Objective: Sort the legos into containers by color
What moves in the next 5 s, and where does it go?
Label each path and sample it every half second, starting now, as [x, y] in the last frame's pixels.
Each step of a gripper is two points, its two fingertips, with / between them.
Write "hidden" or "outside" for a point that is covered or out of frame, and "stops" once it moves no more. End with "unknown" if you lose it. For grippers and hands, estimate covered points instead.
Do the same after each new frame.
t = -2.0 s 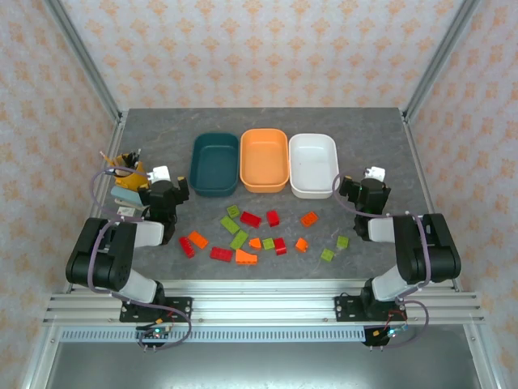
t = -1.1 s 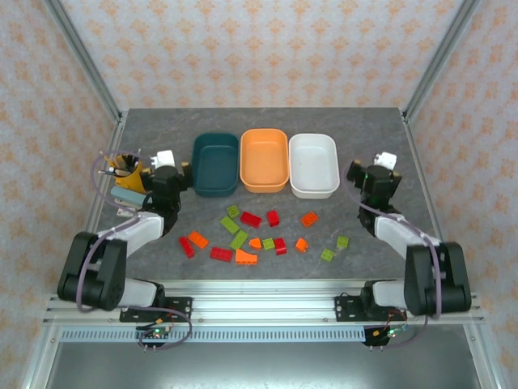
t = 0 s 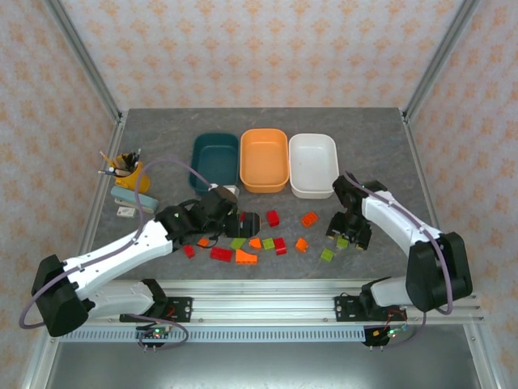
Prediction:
small green square brick: [342, 241] [342, 241] [338, 241] [320, 188] [312, 170] [311, 168] hidden [311, 168] [311, 168] [311, 168] hidden
long red brick: [186, 246] [186, 246] [186, 246] [186, 246] [186, 246] [186, 246] [186, 246] [186, 246] [186, 249] [193, 207] [207, 177]
robot's left gripper: [226, 221]/[255, 222] [234, 223]/[261, 223] [235, 223]/[262, 223] [236, 190]/[263, 184] [255, 142]/[283, 134] [230, 163]/[259, 154] [170, 249]/[195, 235] [179, 252]/[194, 241] [181, 255]/[191, 249] [187, 216]/[193, 212] [214, 163]/[220, 161]
robot's right gripper: [336, 238]/[356, 246] [333, 236]/[350, 244] [334, 240]/[342, 244] [319, 186]/[327, 190] [307, 166]/[316, 170] [301, 159]/[317, 164] [253, 236]/[269, 227] [244, 240]/[259, 230] [243, 239]/[258, 229] [242, 209]/[259, 201] [262, 160]/[282, 161]

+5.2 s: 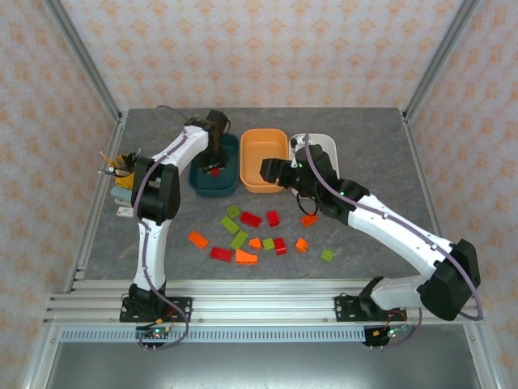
orange rectangular brick: [308, 219] [308, 219] [308, 219] [308, 219] [308, 219] [292, 205] [274, 182] [262, 167] stops
robot's left gripper: [210, 171]/[218, 168] [205, 161]/[222, 155] [203, 181]/[226, 173] [215, 216]/[239, 210] [216, 216]/[240, 209] [213, 210]/[238, 203] [201, 165]/[225, 150] [201, 165]/[224, 150] [192, 194]/[213, 180] [190, 228]/[210, 214] [184, 249]/[201, 233]
robot's right gripper: [265, 164]/[285, 165] [284, 174]/[306, 177] [309, 183]/[333, 193] [305, 207]/[326, 219] [303, 213]/[317, 223] [305, 214]/[312, 219] [260, 162]/[269, 165] [258, 165]/[272, 167] [259, 149]/[276, 151] [263, 201]/[279, 198] [250, 219]/[267, 212]

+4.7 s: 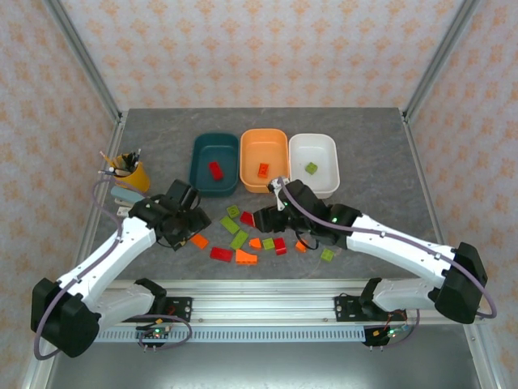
long orange brick: [197, 239] [197, 239] [197, 240] [196, 239] [207, 220] [249, 175] [254, 171] [250, 176] hidden [252, 179] hidden
small green square brick: [327, 254] [327, 254] [327, 254] [327, 254] [327, 254] [327, 254] [327, 254] [327, 254] [327, 254] [327, 254] [323, 234]
robot's left gripper: [185, 239]/[204, 224] [185, 253]/[201, 236] [188, 252]/[202, 237] [192, 247]/[200, 240] [199, 216]/[207, 210] [250, 164]/[257, 160] [251, 176]/[259, 174] [249, 175]/[261, 172] [246, 167]/[264, 161] [242, 226]/[264, 226] [245, 221]/[267, 220]
robot's right gripper: [257, 215]/[273, 209] [248, 222]/[265, 214] [248, 224]/[264, 216] [247, 226]/[264, 217] [253, 210]/[270, 205] [285, 163]/[302, 169] [291, 165]/[308, 172] [290, 169]/[308, 176] [307, 193]/[326, 200] [323, 247]/[341, 258] [324, 251]/[332, 256]

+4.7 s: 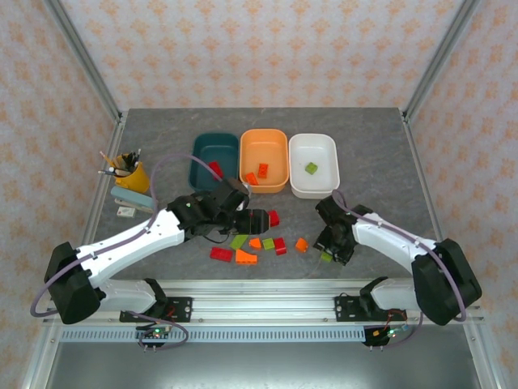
small green square brick: [327, 254] [320, 220] [312, 186] [311, 184] [312, 186] [312, 186] [312, 186] hidden hidden hidden hidden
long red brick: [221, 254] [221, 254] [221, 254] [221, 254] [221, 254] [221, 254] [220, 247] [216, 216] [211, 184] [208, 170] [206, 177]
robot's left gripper: [243, 224]/[265, 223] [249, 211]/[271, 210] [247, 176]/[270, 170] [232, 190]/[254, 182] [207, 228]/[227, 217] [209, 256]/[221, 235] [217, 259]/[223, 244] [213, 247]/[217, 239] [197, 171]/[203, 165] [202, 171]/[208, 168] [198, 174]/[210, 171]
robot's right gripper: [322, 250]/[336, 259] [323, 229]/[331, 233] [309, 173]/[316, 177] [305, 174]/[319, 180] [275, 191]/[293, 190] [256, 237]/[273, 228] [256, 233]/[274, 224] [257, 228]/[274, 219] [263, 174]/[284, 173] [262, 166]/[283, 168] [263, 168]/[284, 171]

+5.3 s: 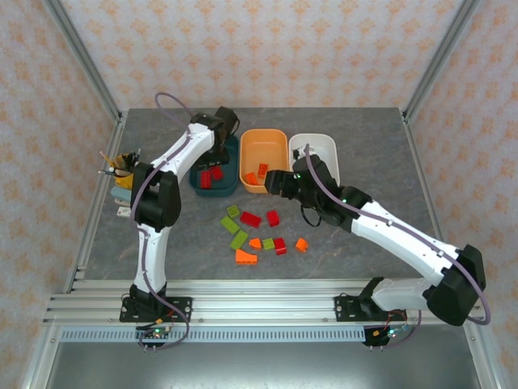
small rounded orange brick: [301, 245] [301, 245] [300, 242] [296, 226] [272, 179] [272, 172] stops
robot's left gripper: [200, 168]/[216, 164] [225, 198]/[250, 195] [226, 222]/[249, 220] [224, 220]/[248, 218] [209, 187]/[234, 178] [207, 184]/[232, 175] [197, 203]/[222, 192] [197, 224]/[219, 213] [208, 248]/[227, 236] [206, 245]/[222, 230] [199, 247]/[213, 230]
robot's right gripper: [270, 176]/[292, 178] [293, 224]/[314, 229] [295, 242]/[311, 250] [298, 237]/[306, 241] [268, 167]/[275, 168] [266, 173]/[280, 173] [265, 158]/[282, 159] [269, 199]/[286, 197] [271, 228]/[287, 221] [247, 219]/[264, 212] [248, 224]/[265, 213]

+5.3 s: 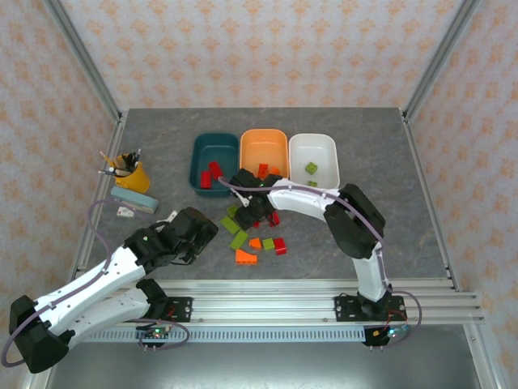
long red brick: [250, 219] hidden hidden hidden [230, 173] hidden [230, 173] [230, 173] [230, 173] hidden [230, 173]
small green square brick: [233, 211] [233, 211] [233, 211] [233, 211] [233, 211] [233, 211] hidden hidden hidden hidden [314, 177]
robot's left gripper: [199, 247]/[213, 230] [198, 246]/[213, 230] [187, 215]/[203, 199] [190, 209]/[207, 195] [187, 218]/[204, 204] [177, 240]/[193, 225] [177, 240]/[193, 225] [177, 240]/[193, 226] [193, 232]/[210, 219] [246, 194]/[266, 186] [256, 201]/[277, 197]
robot's right gripper: [246, 222]/[260, 212] [247, 221]/[254, 216] [227, 182]/[234, 178] [223, 171]/[233, 169] [223, 174]/[239, 171] [225, 213]/[242, 206] [225, 215]/[238, 210] [229, 212]/[238, 209] [259, 179]/[267, 178] [317, 175]/[325, 176] [313, 164]/[329, 167]

